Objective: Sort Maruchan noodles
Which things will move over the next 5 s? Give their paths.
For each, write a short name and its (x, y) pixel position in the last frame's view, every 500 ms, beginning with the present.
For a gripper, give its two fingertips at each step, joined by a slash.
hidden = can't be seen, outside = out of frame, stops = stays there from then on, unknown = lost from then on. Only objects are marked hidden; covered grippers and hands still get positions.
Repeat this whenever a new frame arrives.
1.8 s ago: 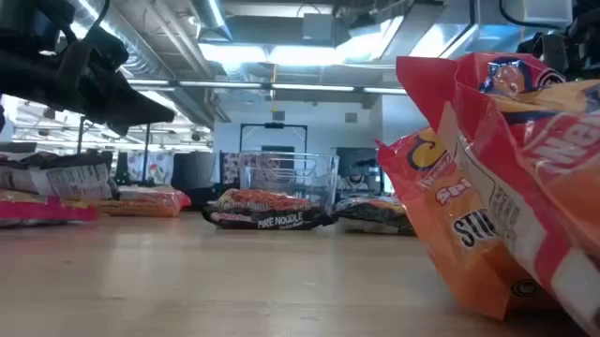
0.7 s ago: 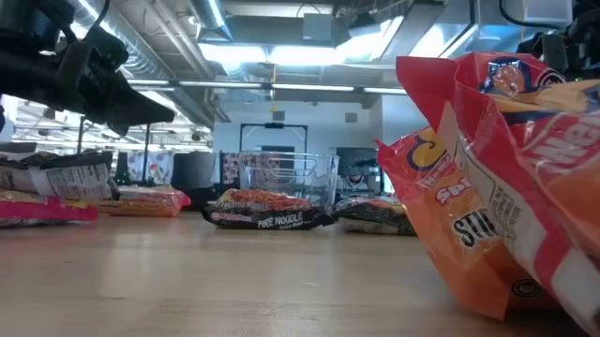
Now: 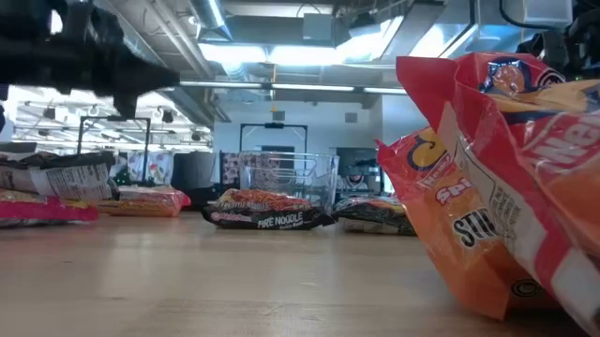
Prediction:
black Fire Noodle packet: (380, 215) (380, 215) (380, 215) (380, 215) (380, 215) (380, 215) (380, 215) (383, 212) (383, 208) (384, 186) (381, 134)
robot's left gripper: (180, 70)/(180, 70) (189, 36)/(189, 36) (227, 49)/(227, 49) (238, 66)/(238, 66) (240, 76)/(240, 76) (241, 85)/(241, 85) (240, 84)/(240, 84) (240, 84)/(240, 84) (240, 84)/(240, 84) (240, 84)/(240, 84) (243, 73)/(243, 73)
robot's right gripper: (456, 98)/(456, 98) (451, 81)/(451, 81) (419, 84)/(419, 84) (376, 86)/(375, 105) (366, 116)/(364, 140) (379, 188)/(377, 204) (392, 216)/(385, 233) (384, 219)/(382, 226) (380, 203)/(379, 207) (384, 196)/(384, 197) (374, 118)/(374, 118)

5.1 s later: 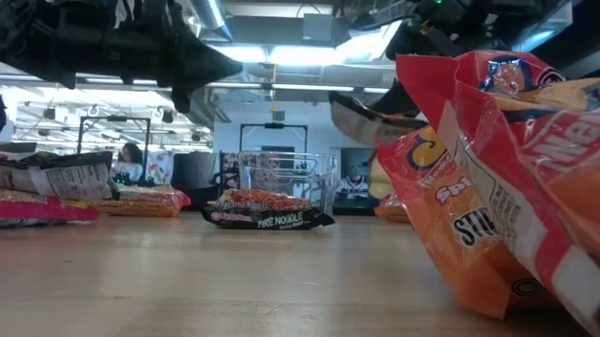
black Fire Noodle packet: (377, 121) (346, 105) (319, 109) (309, 104) (303, 101) (299, 99) (293, 98) (286, 97) (277, 105) (278, 132) (281, 183)
robot's left gripper: (244, 65)/(244, 65) (247, 74)/(248, 60) (260, 90)/(266, 67) (271, 83)/(281, 64) (277, 97)/(289, 77) (289, 102)/(300, 82) (293, 93)/(296, 86) (275, 94)/(277, 91) (271, 100)/(273, 100) (276, 127)/(276, 126) (272, 168)/(271, 168)
robot's right gripper: (368, 112)/(368, 112) (347, 96)/(347, 96) (323, 94)/(323, 94) (315, 103)/(315, 103) (309, 86)/(310, 86) (306, 85)/(306, 85) (306, 78)/(307, 79) (390, 46)/(383, 56) (393, 77)/(388, 84) (396, 87)/(391, 95) (398, 100)/(395, 108)

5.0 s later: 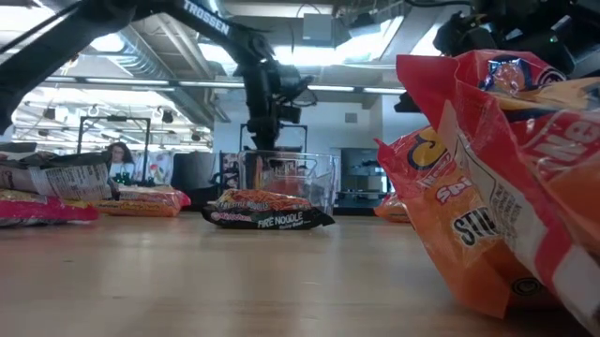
robot's left gripper: (272, 168)/(271, 168) (277, 178)/(276, 179) (274, 176)/(272, 179) (272, 172)/(271, 175) (279, 138)/(280, 140) (289, 104)/(293, 102) (284, 71)/(288, 63) (244, 117)/(248, 109) (236, 160)/(239, 153) (245, 192)/(251, 190) (258, 217)/(264, 217)
robot's right gripper: (398, 100)/(395, 108) (398, 98)/(395, 107) (398, 98)/(395, 107) (398, 98)/(395, 107) (398, 98)/(395, 107) (398, 95)/(394, 104) (388, 103)/(386, 116) (378, 129)/(376, 142) (344, 148)/(349, 162) (319, 173)/(333, 190) (313, 200)/(327, 222)

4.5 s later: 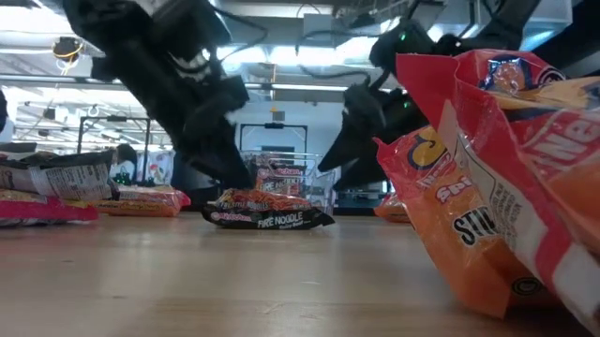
black Fire Noodle packet: (267, 210) (272, 210) (276, 210) (284, 205) (290, 195) (290, 174) (291, 146) (289, 137) (286, 127) (281, 112) (271, 89)
robot's left gripper: (245, 192)/(251, 190) (258, 217)/(264, 217) (263, 212)/(269, 211) (273, 204)/(280, 201) (281, 190)/(288, 186) (261, 132)/(265, 123) (267, 104)/(269, 76) (293, 124)/(300, 84) (289, 138)/(295, 101) (289, 135)/(291, 118) (274, 116)/(274, 101)
robot's right gripper: (319, 173)/(333, 190) (313, 200)/(327, 222) (308, 201)/(322, 226) (292, 174)/(300, 207) (292, 177)/(297, 198) (295, 169)/(296, 183) (302, 118)/(298, 130) (300, 120)/(297, 130) (296, 108)/(292, 118) (295, 109)/(292, 122) (319, 53)/(309, 82)

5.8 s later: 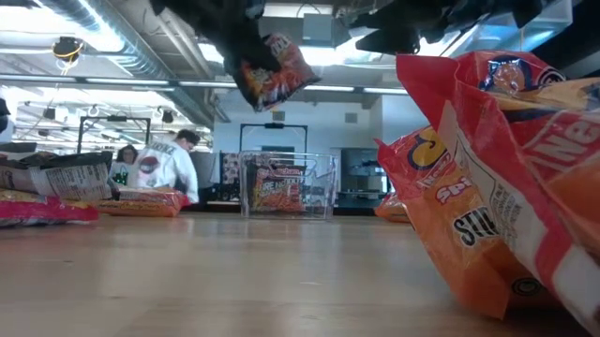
black Fire Noodle packet: (273, 72) (275, 116) (278, 159) (279, 186) stops
robot's left gripper: (278, 77)/(281, 72) (283, 127)/(284, 127) (283, 170)/(283, 171) (278, 194)/(278, 196) (279, 188)/(280, 191) (278, 172)/(280, 176) (281, 141)/(285, 143) (262, 104)/(269, 97) (213, 97)/(215, 78) (106, 94)/(101, 63) (79, 101)/(79, 82)
robot's right gripper: (364, 24)/(356, 45) (382, 73)/(373, 92) (383, 97)/(380, 112) (381, 93)/(378, 109) (382, 93)/(378, 109) (382, 93)/(378, 109) (382, 92)/(379, 109) (381, 91)/(378, 108) (375, 80)/(372, 96) (376, 71)/(372, 94) (371, 74)/(369, 91)

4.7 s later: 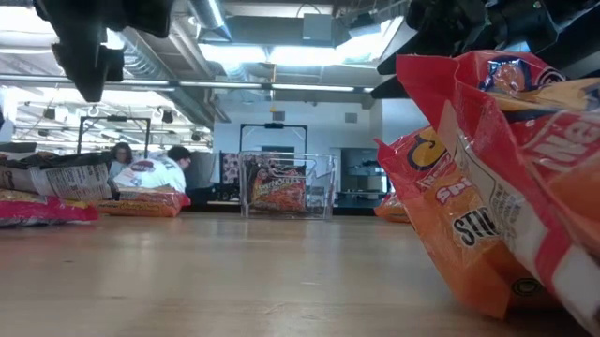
black Fire Noodle packet: (52, 176) (52, 176) (52, 176) (143, 185) (237, 196) (244, 198) (233, 200) (221, 202) (223, 206) (224, 209) (225, 212)
pink Maruchan ramen packet: (36, 209) (36, 209) (36, 209) (104, 210) (174, 211) (178, 211) (161, 212) (126, 213) (86, 213) (45, 213) (21, 213)
robot's left gripper: (96, 100)/(91, 74) (34, 101)/(32, 88) outside (98, 195)/(87, 190) (220, 141)/(217, 127) (245, 174)/(250, 171) (208, 179)/(210, 169) (125, 201)/(122, 196) (80, 140)/(75, 124) (211, 145)/(221, 141) (209, 206)/(217, 215)
robot's right gripper: (377, 73)/(372, 94) (373, 75)/(371, 95) (371, 76)/(371, 95) (366, 72)/(366, 84) (350, 89)/(351, 106) (320, 112)/(328, 134) (315, 120)/(324, 139) (315, 128)/(324, 144) (311, 120)/(320, 137) (316, 135)/(329, 153) (309, 163)/(324, 178)

